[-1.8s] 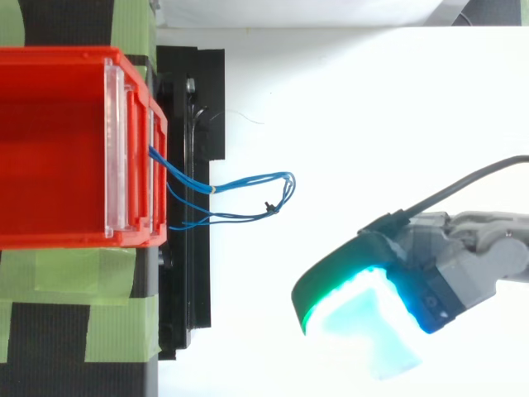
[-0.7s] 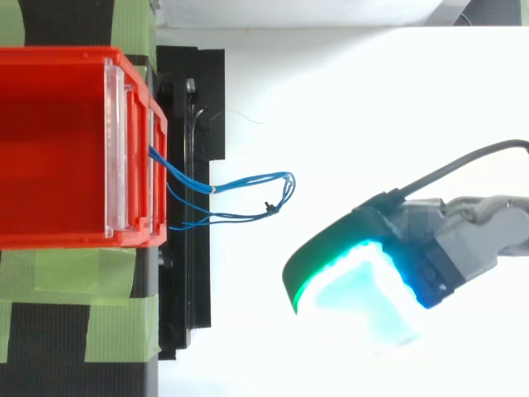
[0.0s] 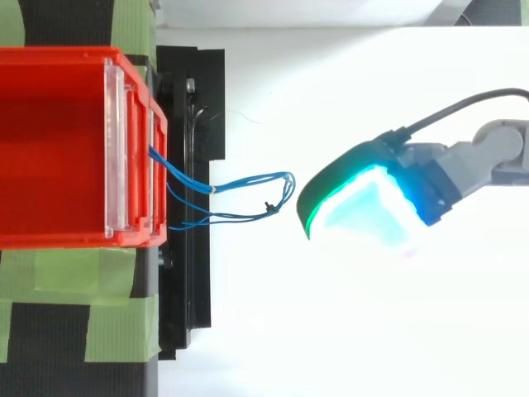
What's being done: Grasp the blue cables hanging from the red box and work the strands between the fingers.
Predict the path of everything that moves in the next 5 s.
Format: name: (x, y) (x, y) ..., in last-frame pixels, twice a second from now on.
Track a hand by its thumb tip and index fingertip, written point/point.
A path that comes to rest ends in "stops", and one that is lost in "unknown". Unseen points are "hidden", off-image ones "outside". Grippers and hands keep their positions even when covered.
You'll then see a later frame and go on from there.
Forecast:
blue cable bundle: (225, 194) (225, 194) (225, 194) (225, 194) (225, 194) (225, 194) (225, 194) (225, 194) (225, 194) (221, 204) (222, 203)
robot hand: (527, 281)/(323, 246) (527, 265)/(319, 234) (527, 265)/(319, 227) (527, 250)/(324, 174) (486, 222)/(311, 137) (451, 197)/(306, 99) (410, 216)/(286, 109) (348, 257)/(246, 156) (312, 281)/(221, 179) (303, 291)/(211, 184) (290, 294)/(203, 179)

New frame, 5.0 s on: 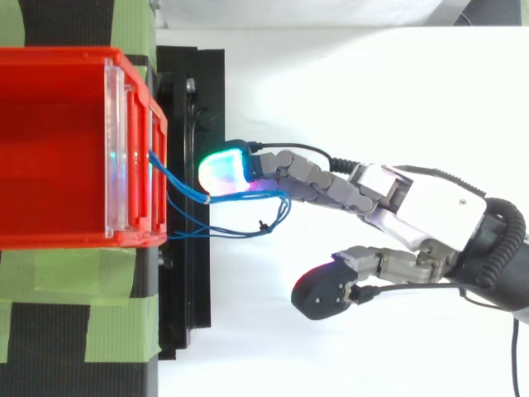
blue cable bundle: (222, 203) (222, 201) (222, 199) (222, 199) (222, 199) (223, 200) (228, 206) (243, 207) (254, 198) stops
robot hand: (290, 294)/(203, 179) (286, 291)/(199, 167) (281, 288)/(195, 157) (271, 284)/(189, 155) (263, 281)/(186, 153) (263, 271)/(192, 147) (263, 257)/(200, 141) (261, 256)/(202, 145) (260, 266)/(206, 161) (261, 271)/(215, 177) (261, 271)/(218, 181)

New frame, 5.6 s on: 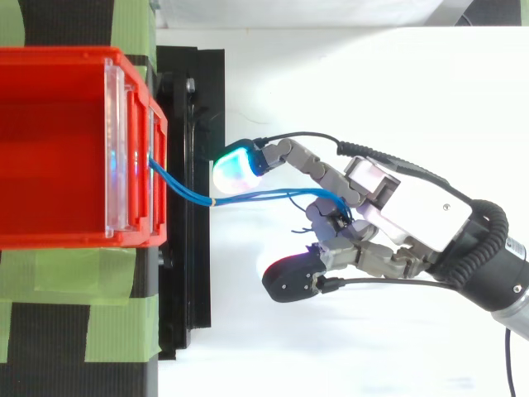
robot hand: (261, 271)/(219, 183) (264, 267)/(226, 182) (268, 263)/(237, 182) stops

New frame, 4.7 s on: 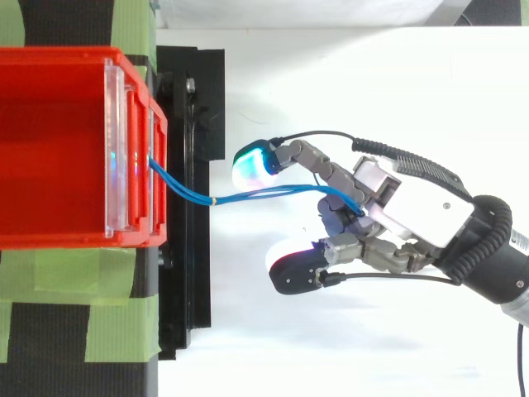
blue cable bundle: (260, 194) (260, 194) (260, 194) (260, 194) (261, 206) (268, 211) (279, 207) (281, 208) (283, 203) (287, 189) (287, 192)
robot hand: (269, 263)/(238, 182) (269, 263)/(238, 182) (269, 263)/(238, 182) (269, 263)/(238, 182) (264, 267)/(233, 180) (280, 267)/(238, 178) (312, 261)/(252, 176) (297, 264)/(232, 197) (280, 284)/(226, 201) (281, 260)/(246, 185) (278, 257)/(262, 196)

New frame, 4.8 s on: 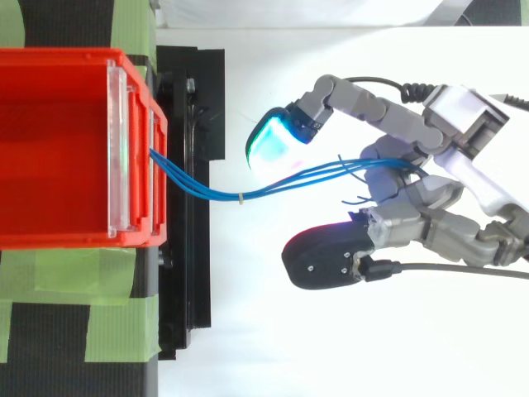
blue cable bundle: (288, 180) (286, 208) (288, 208) (288, 202) (287, 191) (287, 183) (288, 181) (290, 174) (296, 164) (301, 154) (306, 146)
robot hand: (281, 246)/(258, 176) (274, 274)/(268, 227) (271, 259)/(271, 226) (263, 247)/(267, 219) (251, 223)/(262, 206) (242, 203)/(257, 196) (239, 199)/(257, 192) (241, 190)/(259, 186) (247, 176)/(260, 175) (255, 161)/(260, 163) (260, 149)/(259, 154)

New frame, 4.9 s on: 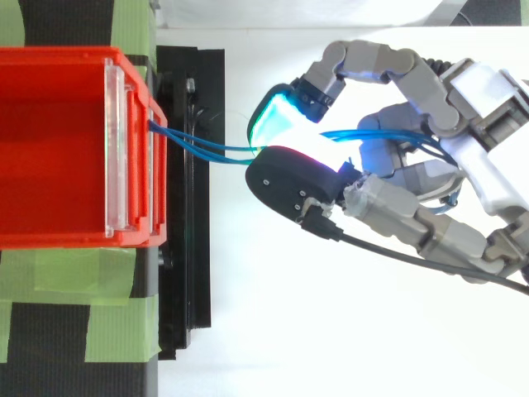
blue cable bundle: (306, 146) (306, 144) (306, 142) (306, 142) (305, 142) (305, 132) (305, 120) (300, 129) (289, 145) (280, 165) (275, 187)
robot hand: (260, 150)/(260, 154) (261, 145)/(256, 153) (261, 140)/(252, 151) (260, 139)/(252, 155) (259, 138)/(254, 158) (258, 125)/(251, 143) (251, 112)/(246, 130) (256, 120)/(253, 138) (252, 136)/(250, 152) (236, 160)/(236, 171) (220, 190)/(225, 195)

